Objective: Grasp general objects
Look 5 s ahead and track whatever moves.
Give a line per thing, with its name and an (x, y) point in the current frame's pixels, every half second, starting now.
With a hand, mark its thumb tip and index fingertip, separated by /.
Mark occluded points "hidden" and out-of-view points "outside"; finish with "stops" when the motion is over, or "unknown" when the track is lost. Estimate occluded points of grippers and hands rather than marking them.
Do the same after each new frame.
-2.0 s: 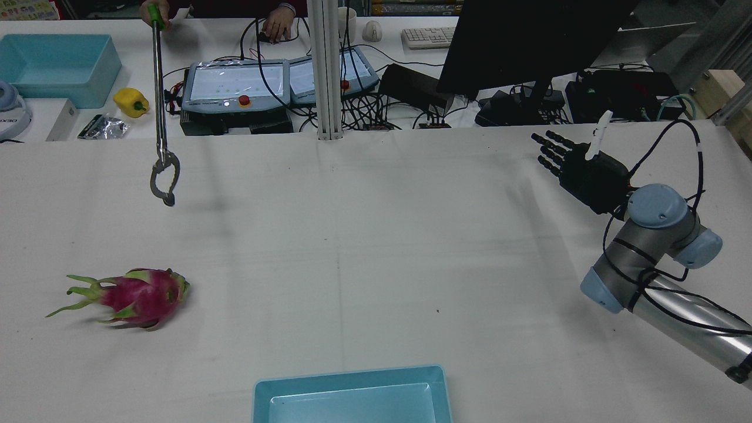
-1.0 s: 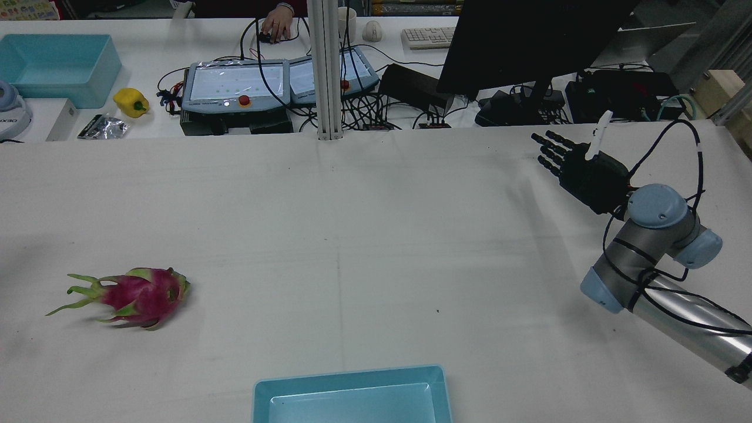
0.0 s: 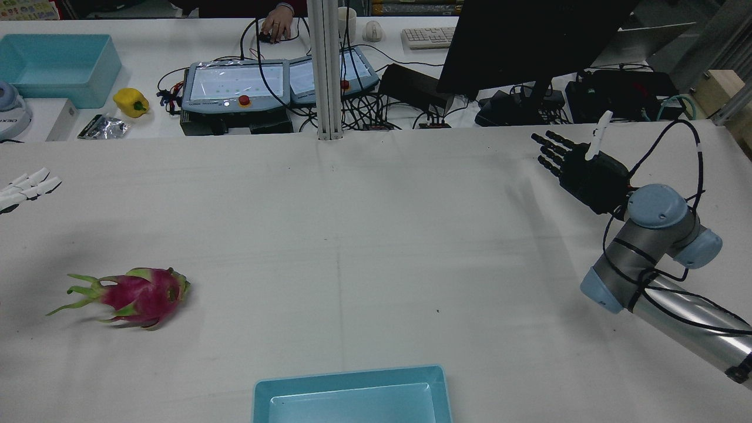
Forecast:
left robot hand: (0, 280)/(60, 181) (0, 298)/(63, 198) (0, 317)/(67, 216) (27, 335)/(89, 227) (53, 319)/(106, 231) (71, 323)/(122, 236) (89, 329)/(139, 241) (108, 336)/(157, 246) (129, 344)/(179, 250) (136, 339)/(182, 248) (140, 329)/(182, 247)

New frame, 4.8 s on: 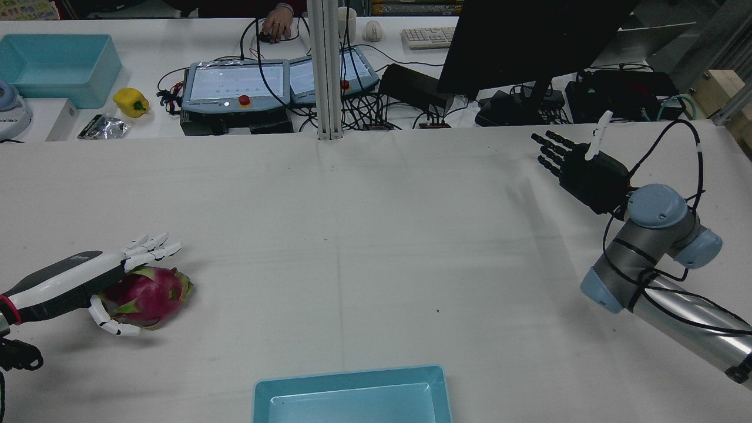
pink dragon fruit: (141, 295) (142, 296) (143, 296) (145, 296) (146, 296) (147, 296) (147, 297) (145, 302) (142, 308) (135, 309) (117, 312)
left robot hand: (139, 331)/(181, 246) (141, 325)/(183, 248) (143, 325)/(185, 250) (144, 328)/(188, 250) (140, 323)/(188, 249) (143, 322)/(187, 249) (144, 320)/(188, 255) (149, 321)/(187, 270) (157, 322)/(181, 282) (155, 306)/(170, 279) (128, 296)/(155, 279)

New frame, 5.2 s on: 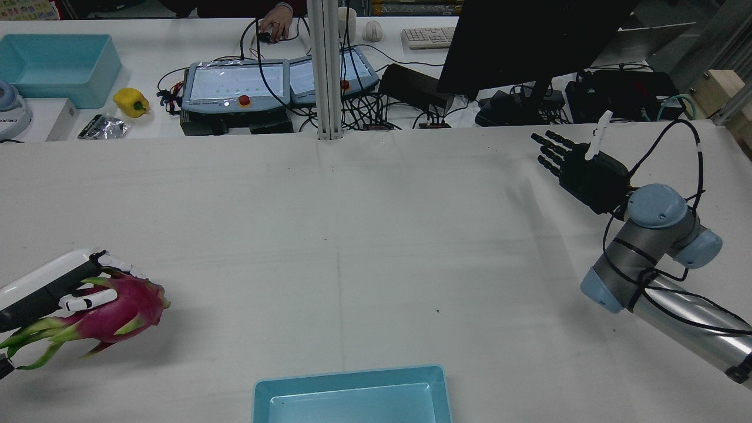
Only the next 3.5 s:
pink dragon fruit: (109, 313) (121, 325) (174, 359) (228, 393) (260, 407) (291, 420) hidden hidden
left robot hand: (116, 294)/(147, 278) (121, 305)/(163, 292) (172, 357)/(219, 329) (225, 409)/(276, 367) (246, 417)/(308, 388) (266, 422)/(338, 408) (279, 422)/(357, 386) (292, 422)/(376, 360)

